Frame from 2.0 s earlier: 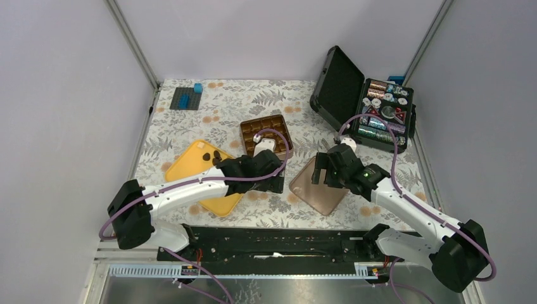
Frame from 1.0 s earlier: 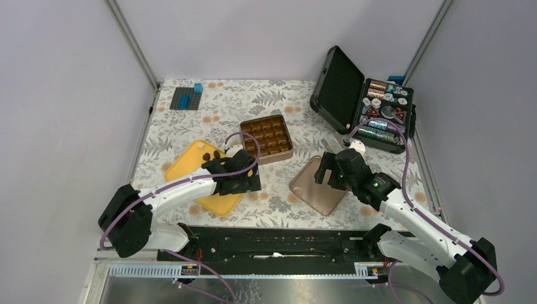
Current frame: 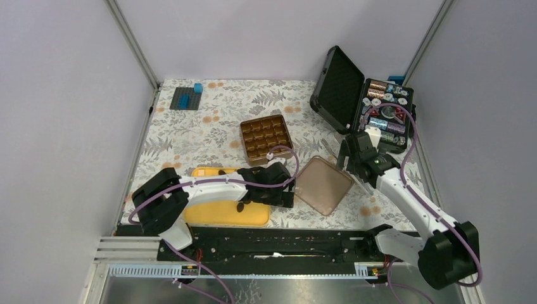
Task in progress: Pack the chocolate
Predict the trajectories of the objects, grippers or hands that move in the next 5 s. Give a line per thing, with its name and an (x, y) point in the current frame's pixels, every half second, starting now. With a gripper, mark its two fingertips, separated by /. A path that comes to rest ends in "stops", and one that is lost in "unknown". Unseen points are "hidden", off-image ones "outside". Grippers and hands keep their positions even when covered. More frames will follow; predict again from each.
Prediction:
rose-gold box lid: (323, 185) (324, 185) (324, 185) (313, 190) (301, 198) stops
metal tongs: (347, 166) (347, 166) (351, 166) (338, 165) (324, 160) (324, 160) (324, 160) (325, 160) (322, 156) (319, 153) (316, 150)
robot's left gripper: (270, 202)/(293, 205) (279, 190)/(302, 195) (275, 187)/(299, 193) (273, 186)/(297, 192) (271, 186)/(296, 192) (271, 185)/(295, 191) (271, 186)/(295, 191) (271, 185)/(295, 191) (270, 185)/(295, 191) (269, 182)/(293, 187) (264, 181)/(289, 185)
robot's right gripper: (344, 164)/(368, 169) (341, 167)/(358, 170) (341, 165)/(350, 166) (332, 165)/(334, 165) (316, 159)/(319, 159) (311, 154)/(332, 152) (319, 170)/(341, 170) (321, 166)/(334, 166) (317, 158)/(328, 157) (309, 154)/(329, 152) (310, 152)/(324, 152)

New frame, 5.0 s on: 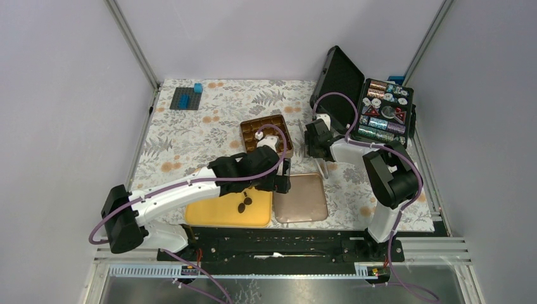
metal tongs: (316, 150) (316, 150) (315, 150) (315, 150) (317, 150) (317, 149) (322, 156) (315, 170) (296, 189) (287, 196) (279, 202)
robot's left gripper: (265, 181)/(290, 185) (262, 183)/(287, 187) (262, 183)/(287, 187) (262, 183)/(287, 187) (261, 182)/(286, 186) (258, 179)/(284, 182) (233, 160)/(259, 156) (217, 161)/(242, 155) (202, 160)/(227, 149) (205, 161)/(229, 149) (208, 163)/(231, 152)
robot's right gripper: (310, 152)/(324, 152) (310, 152)/(324, 152) (309, 154)/(323, 153) (310, 155)/(322, 154) (317, 156)/(319, 155) (316, 157)/(317, 157) (321, 160)/(322, 160) (316, 175)/(318, 174) (293, 199)/(294, 198) (286, 202)/(289, 200) (278, 206)/(287, 200)

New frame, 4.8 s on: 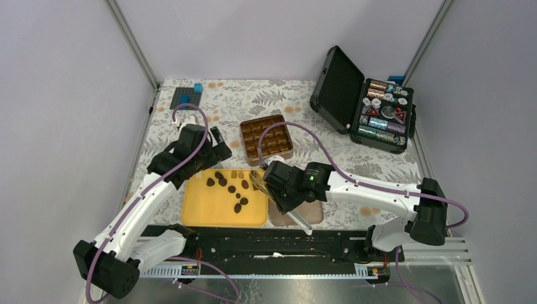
metal tongs: (280, 202) (277, 202) (274, 202) (274, 202) (276, 197) (282, 173) (284, 151) (282, 148) (281, 148) (281, 146) (280, 165)
dark rectangular chocolate: (255, 185) hidden hidden hidden (255, 171) (262, 149) (268, 129) hidden hidden (268, 128) (268, 128)
robot's right gripper: (280, 209)/(286, 204) (274, 209)/(284, 203) (272, 209)/(282, 202) (274, 207)/(281, 201) (274, 204)/(281, 200) (281, 179)/(288, 175) (281, 154)/(288, 150) (281, 153)/(288, 150) (279, 155)/(286, 152) (278, 155)/(282, 153) (273, 166)/(278, 163)

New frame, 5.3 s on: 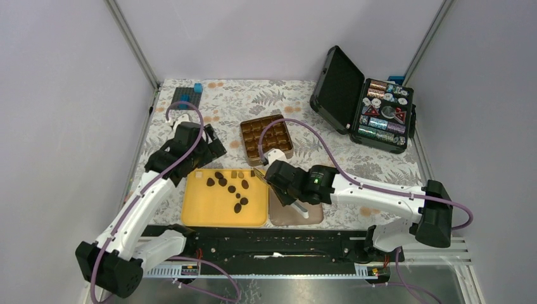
metal tongs: (280, 192) (277, 196) (272, 196) (271, 194) (272, 192) (278, 176) (281, 163) (276, 164) (275, 165) (275, 171) (275, 184)
dark square chocolate: (253, 174) (253, 174) (253, 174) hidden (254, 169) (261, 152) (266, 138) hidden hidden hidden hidden
robot's right gripper: (279, 196)/(283, 193) (274, 200)/(283, 194) (269, 200)/(280, 194) (267, 199)/(276, 194) (269, 196)/(275, 193) (276, 175)/(282, 172) (276, 165)/(283, 162) (273, 167)/(279, 165) (272, 168)/(280, 165) (272, 167)/(275, 165) (274, 201)/(278, 198)

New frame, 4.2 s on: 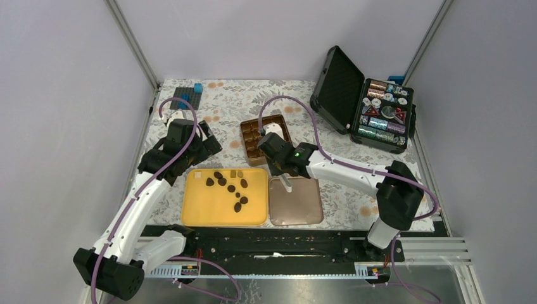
metal tongs: (274, 165) (275, 177) (275, 190) (274, 200) (270, 200) (266, 201) (266, 193) (269, 183) (272, 173) stops
brown oval chocolate: (244, 183) (244, 183) (244, 183) (244, 183) (243, 183) (243, 182) (245, 173) (248, 162) (251, 150) stops
robot's right gripper: (273, 167)/(277, 166) (268, 180)/(271, 178) (274, 203)/(281, 199) (272, 210)/(280, 204) (266, 206)/(275, 199) (262, 206)/(271, 198) (259, 203)/(268, 196) (265, 198)/(271, 192) (269, 175)/(276, 170) (269, 171)/(276, 167) (268, 176)/(274, 171)

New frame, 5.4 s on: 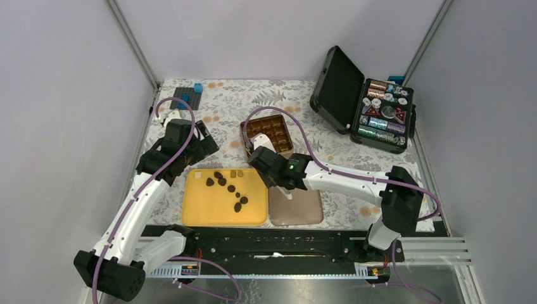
metal tongs: (269, 173) (278, 187) (286, 201) (283, 211) (278, 215) (274, 215) (270, 209) (275, 187) (295, 164) (301, 160) (299, 165)
dark round chocolate: (244, 201) (244, 201) (244, 201) (244, 201) (244, 201) (244, 200) (243, 192) (250, 164) (276, 140) (284, 137) (282, 142)
robot's right gripper: (268, 177)/(275, 171) (268, 173)/(272, 171) (279, 201)/(282, 198) (282, 221)/(287, 214) (275, 222)/(282, 213) (271, 220)/(277, 212) (271, 213)/(276, 206) (270, 194)/(276, 187) (295, 161)/(302, 157) (301, 167)/(308, 164) (297, 169)/(305, 165)

